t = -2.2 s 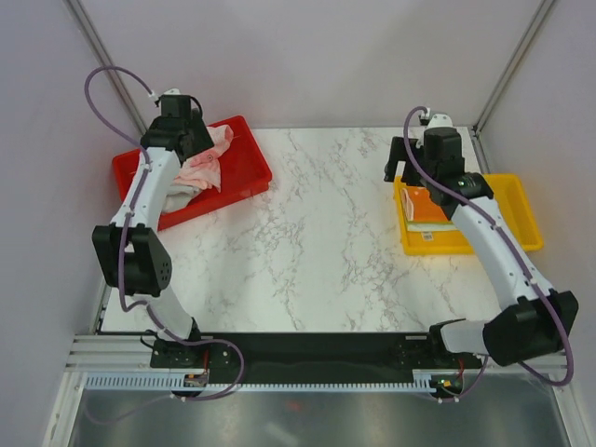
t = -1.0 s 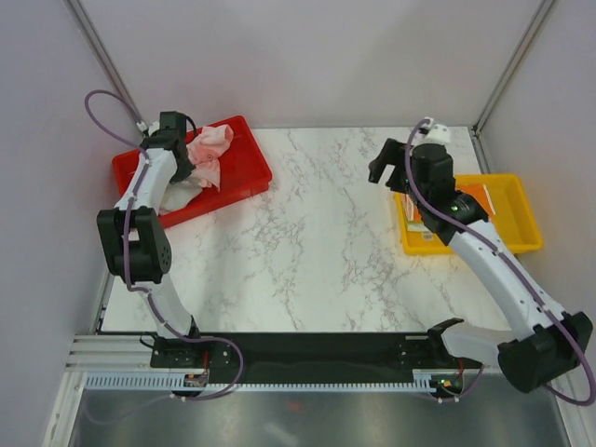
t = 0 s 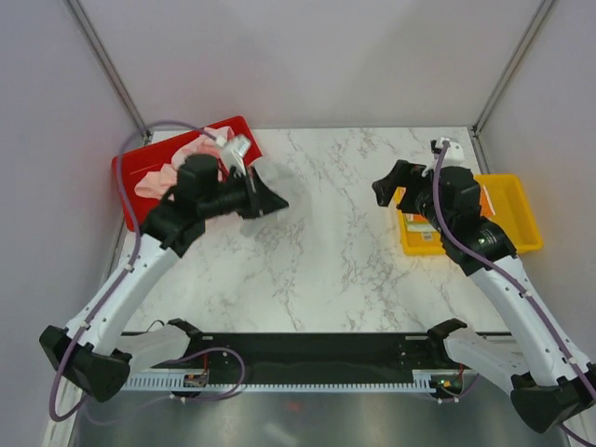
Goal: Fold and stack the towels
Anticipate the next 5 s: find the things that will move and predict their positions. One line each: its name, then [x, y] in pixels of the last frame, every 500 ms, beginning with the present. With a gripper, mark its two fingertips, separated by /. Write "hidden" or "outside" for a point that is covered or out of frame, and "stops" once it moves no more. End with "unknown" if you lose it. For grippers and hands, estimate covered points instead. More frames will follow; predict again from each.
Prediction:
grey towel: [265, 196] [285, 228] [292, 262] [293, 267] [293, 266] [293, 267] [300, 266] [306, 266] [307, 266] [308, 267] [313, 270]
robot's left gripper: [287, 203]/[287, 203] [310, 302]/[310, 302] [331, 282]/[348, 283] [248, 221]/[265, 212] [241, 229]/[256, 219] [235, 224]/[250, 213] [249, 220]/[265, 213] [278, 197]/[294, 195] [288, 197]/[300, 198] [302, 202]/[302, 202] [305, 213]/[305, 213]
robot's right gripper: [376, 183]/[406, 187] [365, 222]/[394, 224] [350, 208]/[369, 210] [313, 204]/[326, 204] [314, 202]/[327, 201] [322, 205]/[322, 205] [341, 219]/[341, 219] [359, 226]/[359, 226] [359, 225]/[359, 225] [359, 224]/[359, 224] [369, 214]/[369, 214]

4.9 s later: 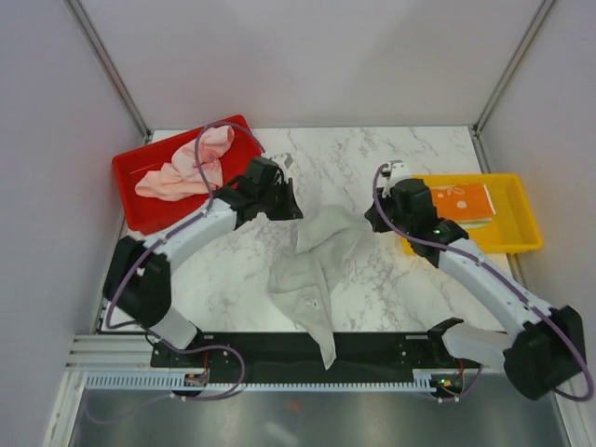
grey towel: [312, 271] [322, 265] [333, 259] [346, 250] [322, 229] [326, 197] [330, 202] [335, 208] [330, 207] [308, 192] [303, 203]
robot's left gripper: [302, 216]/[302, 216] [300, 211]/[300, 211] [275, 209]/[275, 209] [275, 179]/[275, 179] [278, 154]/[278, 154] [292, 121]/[292, 121] [280, 133]/[280, 133] [285, 159]/[285, 159] [284, 109]/[284, 109] [285, 127]/[285, 127] [269, 156]/[269, 156]
robot's right gripper: [367, 215]/[367, 215] [389, 208]/[389, 208] [397, 215]/[397, 215] [413, 165]/[413, 165] [365, 154]/[365, 154] [362, 117]/[362, 117] [385, 130]/[385, 130] [409, 144]/[409, 144] [364, 115]/[364, 115] [359, 126]/[359, 126] [335, 172]/[335, 172]

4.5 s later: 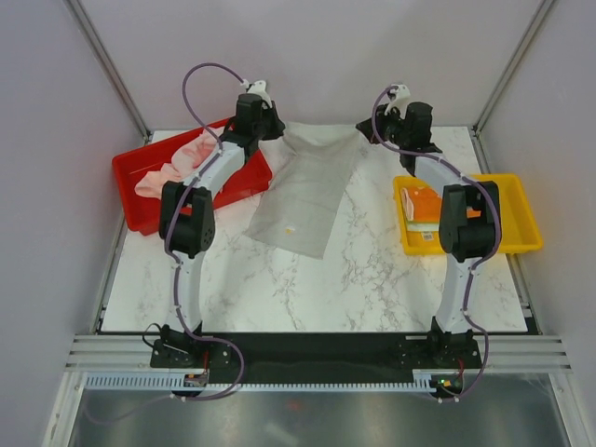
grey towel: [306, 191] [303, 204] [299, 216] [297, 225] [296, 228] [296, 231] [301, 229] stops
robot's left gripper: [284, 127]/[284, 127] [268, 158]/[268, 158] [256, 204]/[256, 204] [249, 222]/[252, 222] [242, 228]/[253, 225] [250, 253]/[259, 249] [251, 230]/[262, 224] [260, 237]/[270, 233] [260, 239]/[271, 235] [267, 238]/[267, 238] [262, 232]/[262, 232]
robot's right gripper: [358, 127]/[358, 127] [334, 177]/[334, 177] [328, 234]/[328, 234] [323, 251]/[323, 251] [326, 248]/[334, 246] [321, 237]/[326, 236] [345, 219]/[353, 216] [342, 236]/[355, 240] [333, 254]/[343, 259] [343, 256]/[343, 256] [338, 251]/[338, 251]

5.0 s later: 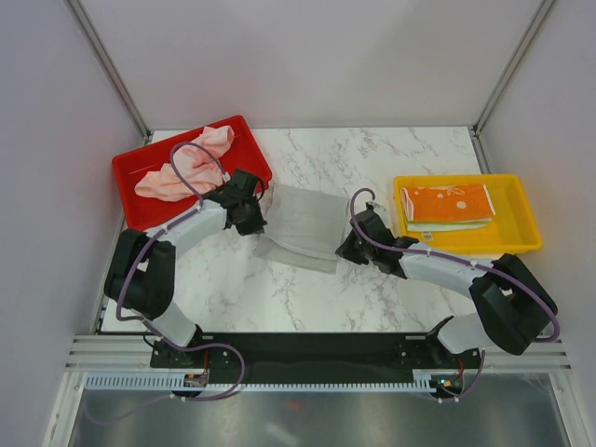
grey towel: [304, 228] [298, 232] [295, 235] [294, 237] [297, 238] [300, 240] [300, 242] [300, 242] [300, 241] [301, 241] [305, 243]
robot's left gripper: [262, 230]/[262, 230] [254, 232]/[254, 232] [249, 250]/[249, 250] [248, 258]/[251, 258] [254, 262]/[263, 260] [271, 272]/[279, 270] [255, 260]/[266, 256] [251, 274]/[261, 270] [257, 271]/[257, 271] [263, 261]/[263, 261] [266, 276]/[266, 276]
robot's right gripper: [338, 251]/[338, 251] [329, 256]/[329, 256] [328, 270]/[328, 270] [330, 269]/[330, 269] [333, 266]/[341, 268] [336, 269]/[337, 269] [338, 263]/[340, 264] [338, 269]/[342, 270] [339, 273]/[339, 273] [341, 265]/[341, 265] [349, 270]/[349, 270]

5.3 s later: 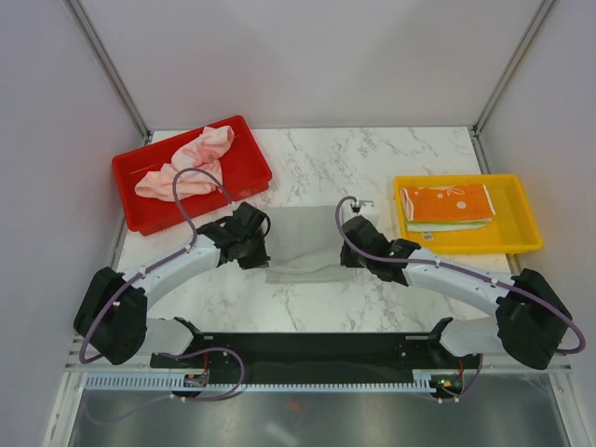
robot's left gripper: [266, 264]/[266, 264] [267, 281]/[267, 281] [263, 279]/[276, 275] [274, 219]/[284, 216] [278, 222]/[287, 220] [273, 199]/[290, 199] [270, 207]/[282, 210] [268, 207]/[279, 212] [276, 209]/[276, 209] [275, 200]/[275, 200] [276, 227]/[276, 227]
robot's right gripper: [343, 254]/[343, 254] [354, 272]/[354, 272] [354, 273]/[355, 273] [333, 225]/[343, 224] [345, 216]/[352, 216] [340, 204]/[356, 200] [340, 211]/[349, 207] [344, 212]/[344, 212] [345, 211]/[345, 211] [352, 202]/[352, 202] [356, 224]/[356, 224]

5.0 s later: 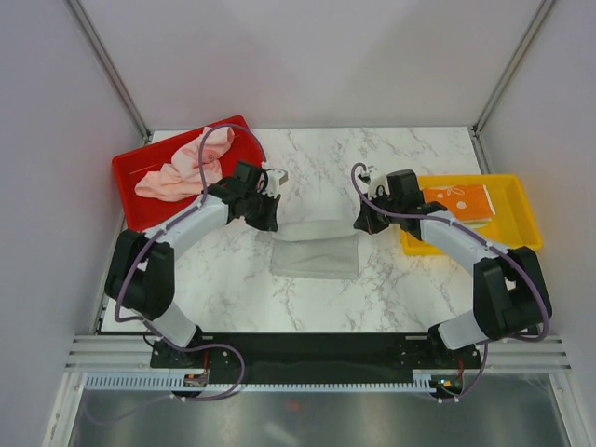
grey towel: [316, 249] [316, 255] [318, 259] [317, 262] [317, 264] [316, 265] [316, 265] [318, 260] [345, 226] [395, 210] [419, 198]
robot's left gripper: [276, 228]/[276, 228] [275, 244]/[275, 244] [274, 252]/[274, 252] [270, 268]/[274, 270] [281, 248]/[292, 250] [281, 269]/[292, 268] [271, 241]/[285, 239] [263, 235]/[277, 232] [261, 233]/[275, 230] [264, 235]/[278, 233] [266, 238]/[279, 235]
robot's right gripper: [356, 225]/[356, 225] [358, 244]/[358, 244] [358, 262]/[358, 262] [356, 271]/[358, 271] [349, 257]/[359, 257] [352, 269]/[364, 271] [346, 265]/[367, 268] [350, 265]/[350, 265] [373, 212]/[373, 212] [427, 198]/[427, 198] [458, 188]/[458, 188]

